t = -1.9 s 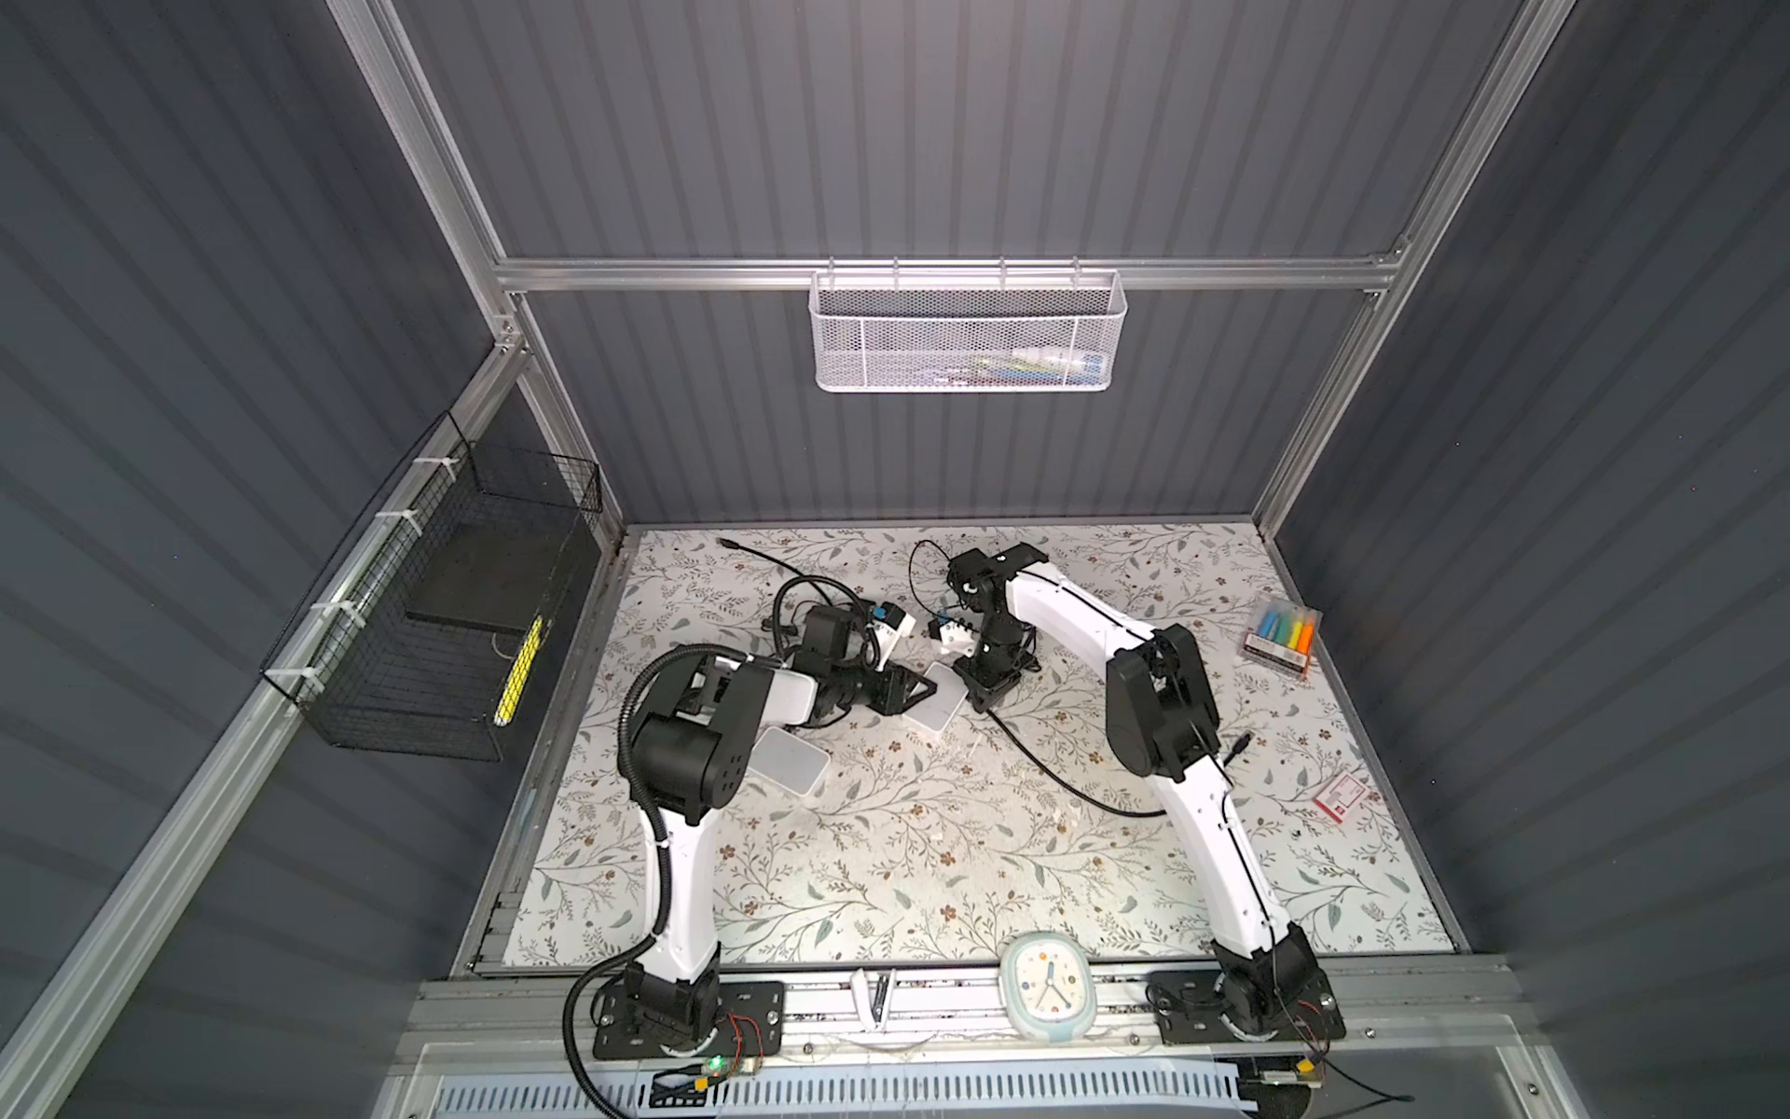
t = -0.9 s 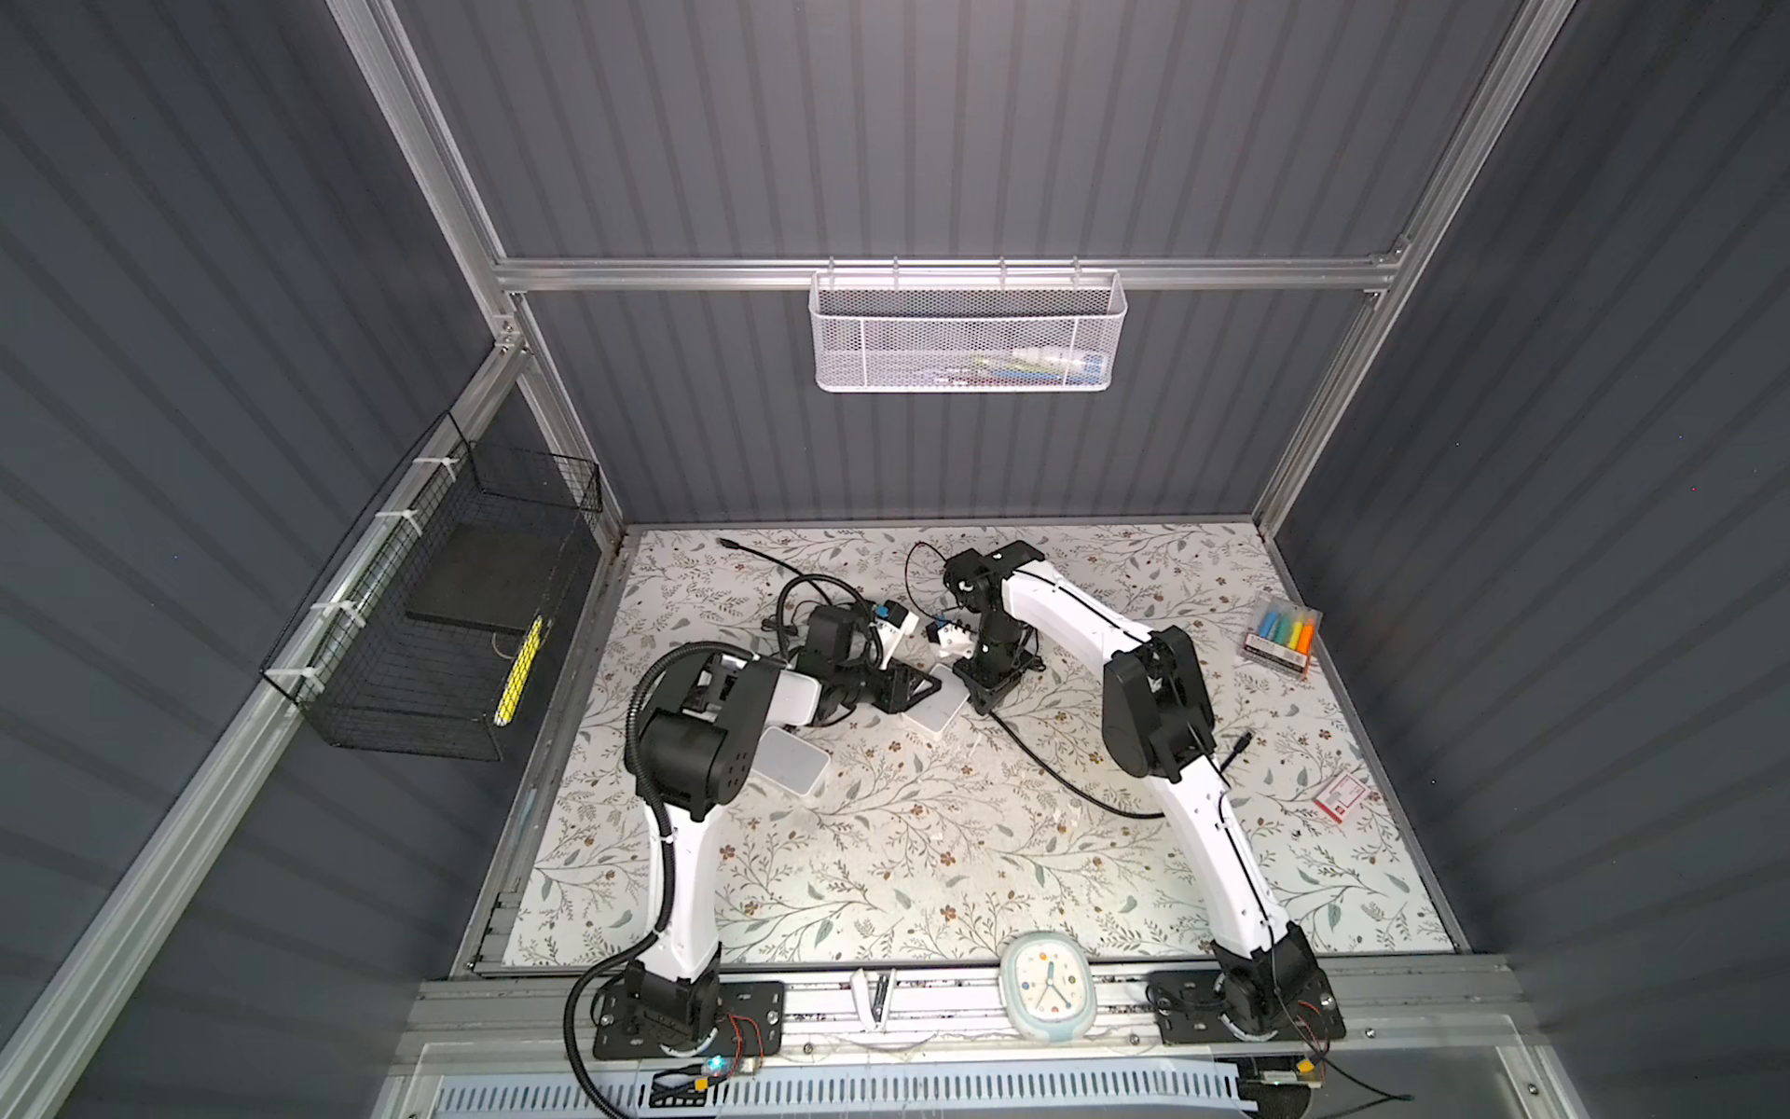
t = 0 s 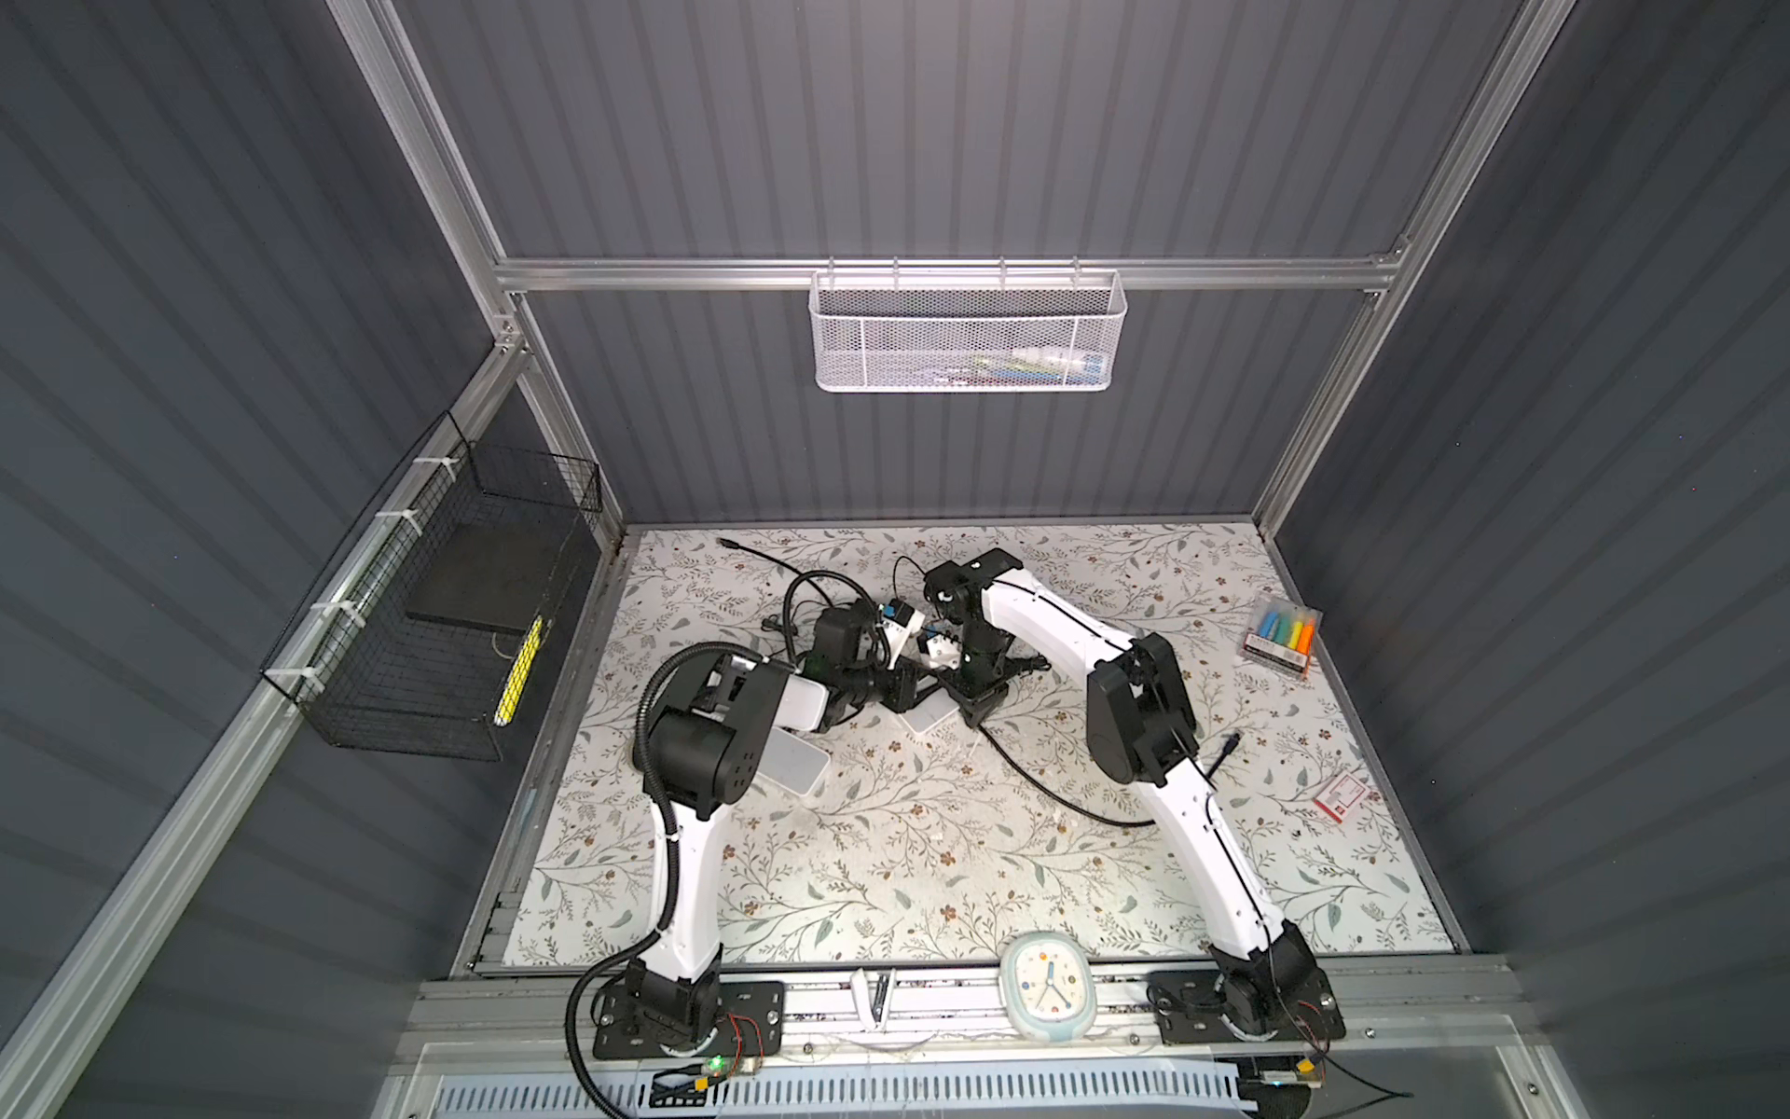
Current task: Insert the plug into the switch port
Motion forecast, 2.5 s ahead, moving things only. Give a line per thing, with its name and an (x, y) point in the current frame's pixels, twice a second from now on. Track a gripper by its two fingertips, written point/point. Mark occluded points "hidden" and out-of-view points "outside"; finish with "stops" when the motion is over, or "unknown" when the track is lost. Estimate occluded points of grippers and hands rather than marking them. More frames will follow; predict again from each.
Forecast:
robot's left gripper: (940, 685)/(950, 691) (930, 689)/(945, 697) (903, 684)/(929, 691) (756, 584)/(825, 588) (675, 679)/(743, 668) (692, 695)/(755, 690)
robot's right gripper: (964, 724)/(968, 721) (957, 723)/(966, 716) (963, 676)/(987, 660) (1107, 617)/(1177, 611) (1196, 660)/(1271, 677) (1188, 669)/(1258, 684)

